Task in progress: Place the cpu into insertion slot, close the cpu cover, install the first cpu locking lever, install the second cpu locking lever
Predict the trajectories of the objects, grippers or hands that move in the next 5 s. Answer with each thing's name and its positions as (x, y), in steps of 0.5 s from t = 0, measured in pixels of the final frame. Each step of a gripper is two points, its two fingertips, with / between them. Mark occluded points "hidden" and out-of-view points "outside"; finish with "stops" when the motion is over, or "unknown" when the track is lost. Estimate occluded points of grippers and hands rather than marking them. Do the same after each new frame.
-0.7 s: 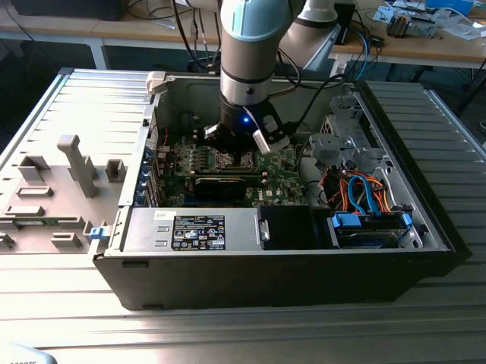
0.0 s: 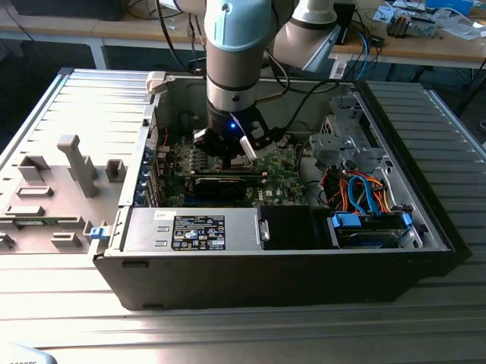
gripper: (227, 165)/(227, 165) (221, 167)/(220, 167) (216, 168)/(216, 168) (215, 168)/(214, 168) (214, 168)/(214, 168) (214, 168)/(214, 169) (214, 170)/(214, 170) (215, 169)/(215, 169) (222, 162)/(222, 162) (226, 158)/(226, 158) (232, 157)/(232, 157)

